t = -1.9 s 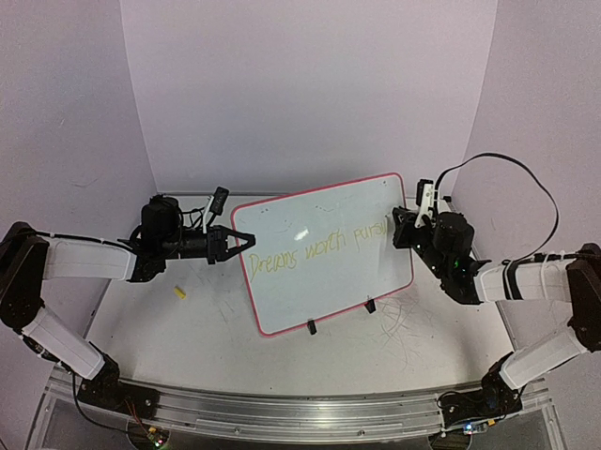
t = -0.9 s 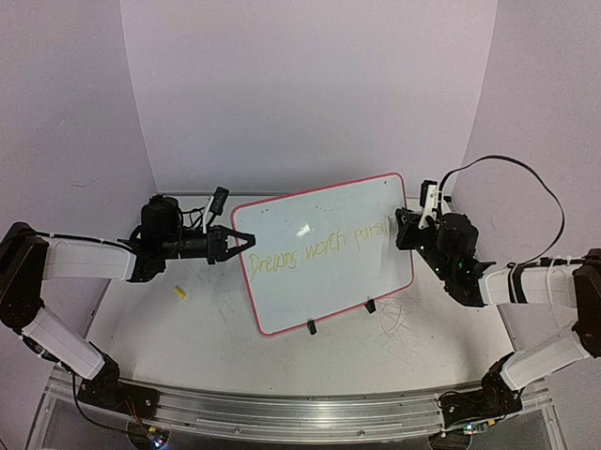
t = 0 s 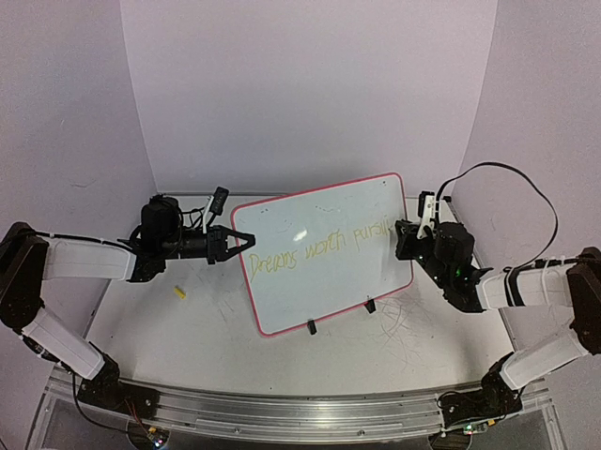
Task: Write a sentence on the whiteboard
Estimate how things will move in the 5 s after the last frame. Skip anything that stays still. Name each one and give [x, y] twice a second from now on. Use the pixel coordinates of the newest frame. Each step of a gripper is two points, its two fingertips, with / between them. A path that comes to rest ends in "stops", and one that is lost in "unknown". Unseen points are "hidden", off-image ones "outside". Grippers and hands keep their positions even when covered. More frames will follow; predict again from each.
white-barrelled yellow marker: [405, 228] [409, 222] [407, 221] [405, 223] [406, 228] [406, 220] [407, 225] [411, 224] stops
right gripper: [398, 222]/[395, 228] [403, 214]/[401, 220] [401, 214]/[398, 219] [399, 216]/[397, 222] [400, 221]/[397, 227] [401, 214]/[398, 219] [402, 218]/[399, 224] [406, 217]/[403, 223] stops

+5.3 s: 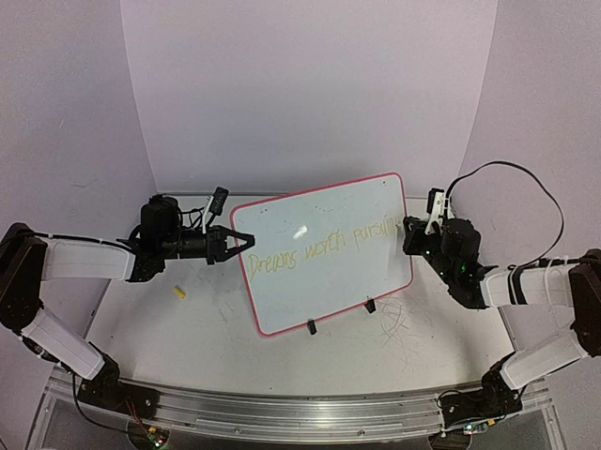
white-barrelled yellow marker: [412, 224] [413, 222] [414, 227] [415, 232] [418, 230] [419, 231] [417, 230] [416, 226] [452, 209] [450, 215] [448, 215]
left gripper: [254, 237]/[254, 243] [254, 237]/[254, 243] [254, 237]/[254, 243] [254, 237]/[254, 243] [254, 237]/[254, 243] [254, 237]/[254, 243] [254, 237]/[254, 243] [254, 237]/[254, 243] [254, 236]/[254, 241] [250, 234]/[250, 240] [225, 236]/[226, 242]
right gripper: [406, 217]/[403, 223] [408, 216]/[405, 221] [408, 221]/[405, 227] [408, 226]/[406, 232] [411, 224]/[408, 229] [413, 225]/[410, 231] [412, 224]/[409, 230] [410, 220]/[408, 226] [447, 200]/[444, 205] [445, 207]/[442, 213] [444, 208]/[441, 213]

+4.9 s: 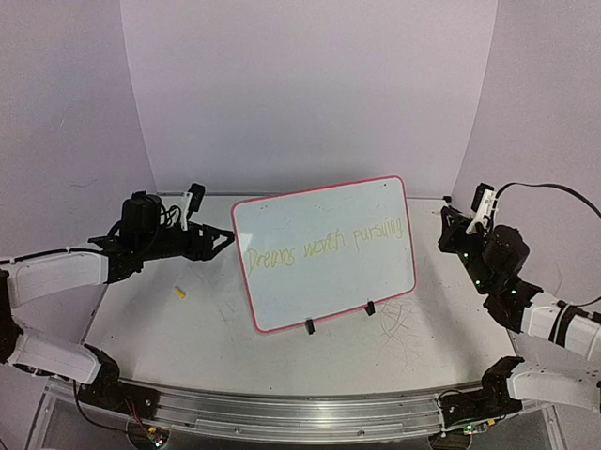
white-barrelled yellow marker: [449, 215] [446, 217] [445, 216] [446, 215] [446, 215] [447, 216] [448, 217] [446, 218] [443, 219] [416, 221] [373, 218]
yellow marker cap: [179, 292] [179, 292] [179, 292] [178, 294] [176, 296] [178, 297] [180, 298] [179, 290] [179, 278] [200, 230] [279, 278]
left gripper: [234, 233]/[234, 239] [192, 247]/[193, 253] [181, 280]/[173, 285] [180, 289]/[170, 294] [180, 294]/[171, 299] [182, 295]/[173, 299] [184, 296]/[176, 300] [183, 286]/[176, 291] [183, 273]/[178, 279] [202, 224]/[202, 230] [284, 272]/[283, 278]
right gripper: [444, 207]/[441, 213] [441, 209]/[439, 215] [441, 209]/[438, 215] [440, 209]/[438, 214] [440, 208]/[438, 214] [442, 209]/[439, 215] [442, 209]/[439, 215] [441, 210]/[438, 216] [437, 211]/[435, 217] [405, 216]/[404, 221] [359, 217]/[358, 223]

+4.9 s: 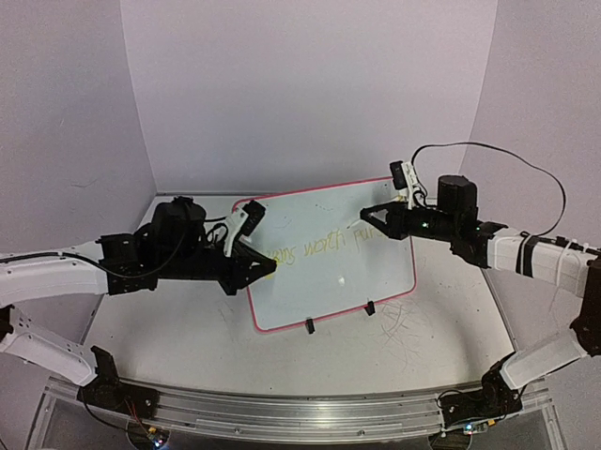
white-barrelled yellow marker: [376, 213] [363, 241] [350, 265] [350, 264] [347, 266] [341, 270] [334, 267] [329, 270] [325, 274] [320, 274] [318, 271]
yellow marker cap: [269, 270] [316, 309] [319, 294] [318, 294] [317, 294] [316, 294] [310, 291] [308, 291] [304, 294] [299, 295] [296, 294]
left gripper: [275, 263]/[274, 269] [317, 307]/[318, 313] [319, 292]/[321, 298] [318, 291]/[320, 297] [317, 291]/[320, 297] [317, 291]/[320, 297] [311, 286]/[314, 292] [309, 286]/[312, 292] [306, 290]/[309, 296] [301, 291]/[305, 297] [296, 276]/[305, 287]
right gripper: [362, 211]/[361, 217] [349, 242]/[349, 247] [335, 267]/[335, 273] [336, 265]/[336, 271] [332, 268]/[332, 274] [324, 275]/[325, 281] [316, 274]/[316, 279] [311, 276]/[312, 281] [306, 281]/[308, 286] [301, 282]/[303, 287] [299, 279]/[300, 285]

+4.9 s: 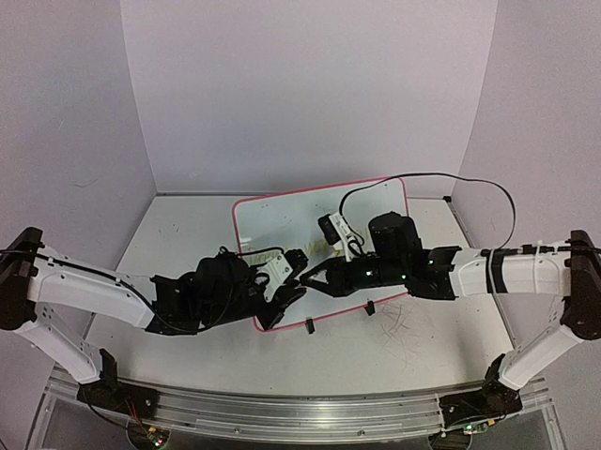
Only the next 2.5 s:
white-barrelled yellow marker: [318, 269] [319, 285] [391, 300] [450, 309] stops
yellow marker cap: [296, 292] [299, 308] [375, 323] [439, 332] [447, 323] [449, 323]
left gripper: [300, 282]/[306, 291] [275, 239]/[294, 263] [264, 236]/[285, 262] [246, 229]/[268, 256] [208, 204]/[231, 229] [207, 152]/[247, 167]
right gripper: [300, 278]/[300, 283] [304, 291]/[305, 296] [380, 307]/[383, 311] [442, 318]/[448, 320] [451, 298]/[458, 301] [476, 194]/[483, 209]

